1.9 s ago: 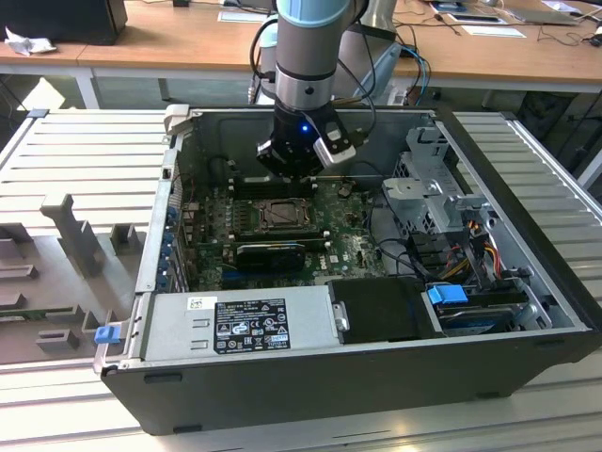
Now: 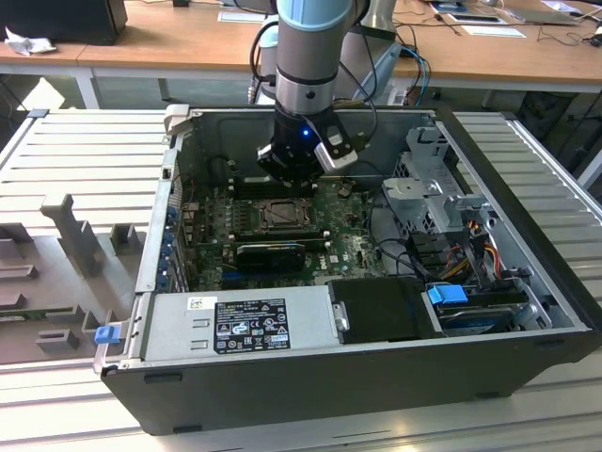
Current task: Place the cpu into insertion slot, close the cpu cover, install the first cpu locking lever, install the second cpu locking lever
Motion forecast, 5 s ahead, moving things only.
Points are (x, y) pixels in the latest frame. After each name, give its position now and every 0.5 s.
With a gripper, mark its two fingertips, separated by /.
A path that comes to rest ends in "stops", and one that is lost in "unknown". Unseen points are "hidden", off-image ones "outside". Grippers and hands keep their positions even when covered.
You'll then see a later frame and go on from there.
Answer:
gripper: (294, 197)/(294, 197) (295, 198)/(294, 198) (295, 198)/(294, 198) (295, 193)/(295, 193) (296, 184)/(296, 184) (297, 185)/(296, 185) (298, 195)/(297, 195) (298, 198)/(297, 198) (298, 203)/(298, 203) (298, 211)/(298, 211) (298, 218)/(298, 218)

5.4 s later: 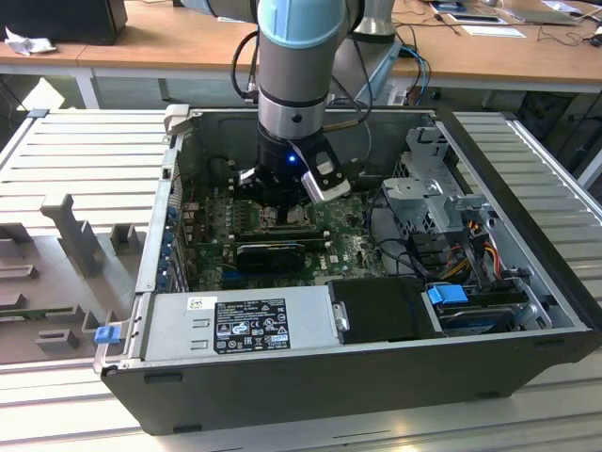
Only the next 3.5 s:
gripper: (290, 220)/(289, 220) (275, 225)/(275, 225) (274, 229)/(274, 229) (268, 231)/(268, 231) (262, 231)/(262, 231) (261, 231)/(260, 231) stops

